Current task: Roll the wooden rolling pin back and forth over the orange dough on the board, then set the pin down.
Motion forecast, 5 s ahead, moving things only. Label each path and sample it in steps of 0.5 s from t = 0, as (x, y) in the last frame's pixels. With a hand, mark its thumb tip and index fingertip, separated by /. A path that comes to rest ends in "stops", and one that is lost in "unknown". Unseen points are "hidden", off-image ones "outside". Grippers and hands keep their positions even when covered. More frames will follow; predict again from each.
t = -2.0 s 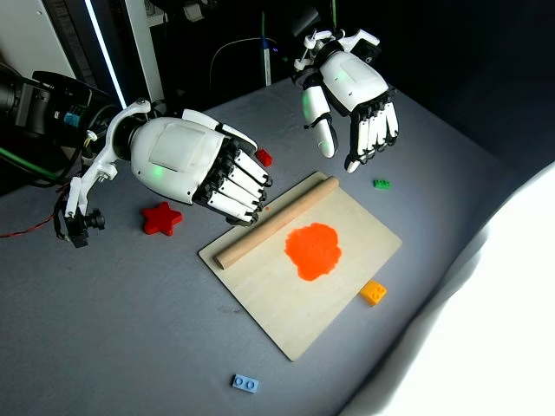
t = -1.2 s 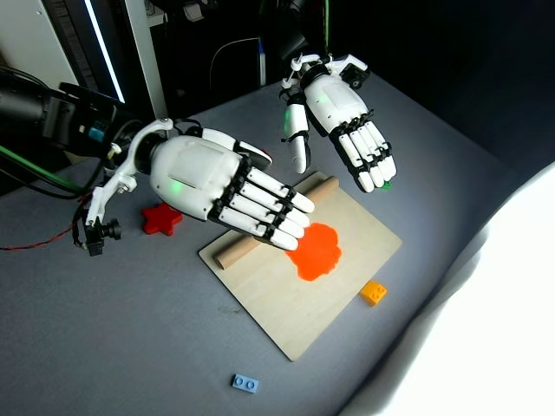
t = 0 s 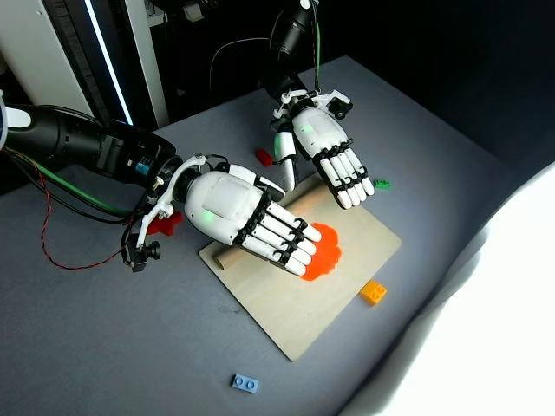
wooden rolling pin: (277, 223) (277, 223) (278, 221) (281, 224) (283, 227) (286, 229) (287, 230) (291, 236) (295, 238) (301, 244) (304, 247)
left robot hand: (284, 194)/(320, 237) (285, 205)/(320, 244) (289, 206)/(323, 245) (287, 210)/(321, 249) (284, 213)/(319, 252) (284, 217)/(318, 256) (286, 220)/(320, 259) (292, 223)/(324, 265) (297, 226)/(330, 268) (299, 231)/(332, 275) (303, 237)/(335, 283)
right robot hand: (290, 190)/(347, 208) (289, 198)/(343, 217) (283, 200)/(334, 221) (287, 201)/(338, 222) (291, 202)/(342, 222) (294, 205)/(344, 226) (296, 208)/(347, 229) (300, 211)/(349, 231) (301, 215)/(352, 235) (306, 221)/(358, 242) (308, 223)/(360, 244)

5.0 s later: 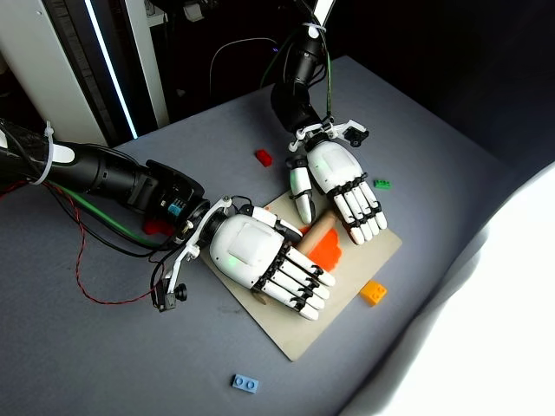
wooden rolling pin: (304, 247) (307, 250) (311, 254) (314, 258) (318, 262) (322, 266) (327, 271) (330, 274) stops
left robot hand: (303, 237)/(335, 283) (306, 240)/(337, 287) (308, 244)/(339, 293) (310, 248)/(341, 299) (312, 253)/(342, 305) (315, 255)/(345, 308) (318, 256)/(348, 309) (320, 257)/(351, 309) stops
right robot hand: (308, 223)/(360, 244) (311, 227)/(362, 249) (313, 231)/(365, 254) (315, 234)/(368, 257) (317, 237)/(372, 261) (319, 240)/(374, 265) (322, 245)/(378, 271) (324, 249)/(380, 276) stops

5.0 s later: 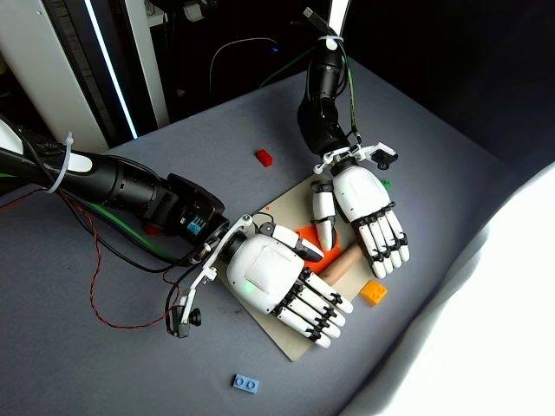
wooden rolling pin: (330, 274) (330, 273) (330, 273) (330, 272) (328, 270) (324, 266) (313, 254) (308, 250) (303, 246) (302, 244) (298, 242)
left robot hand: (323, 257)/(352, 310) (322, 255)/(350, 309) (320, 254)/(347, 307) (318, 253)/(345, 306) (313, 249)/(341, 301) (308, 243)/(335, 294) (298, 232)/(324, 282) (292, 230)/(319, 278) (289, 227)/(314, 276) (287, 230)/(312, 277) (286, 225)/(311, 273)
right robot hand: (327, 250)/(382, 277) (328, 246)/(382, 273) (330, 242)/(382, 269) (331, 237)/(382, 264) (329, 236)/(379, 263) (324, 233)/(374, 261) (313, 222)/(359, 251) (310, 219)/(356, 248) (307, 216)/(352, 245) (302, 210)/(346, 239) (299, 207)/(343, 237)

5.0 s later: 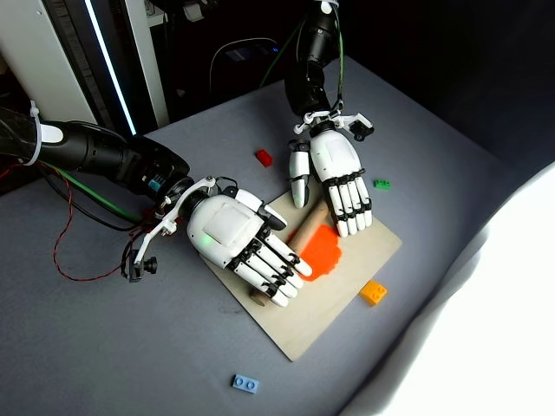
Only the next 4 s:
wooden rolling pin: (298, 242) (285, 233) stops
left robot hand: (286, 225)/(311, 273) (283, 219)/(308, 266) (278, 222)/(302, 269) (277, 221)/(301, 269) (279, 223)/(305, 272) (282, 225)/(310, 276) (283, 222)/(313, 275) (284, 214)/(317, 267) (284, 208)/(320, 261)
right robot hand: (299, 207)/(343, 237) (297, 204)/(341, 233) (295, 201)/(337, 231) (293, 198)/(334, 229) (295, 199)/(337, 231) (305, 199)/(349, 232) (315, 188)/(362, 223) (313, 171)/(359, 206) (303, 161)/(347, 198)

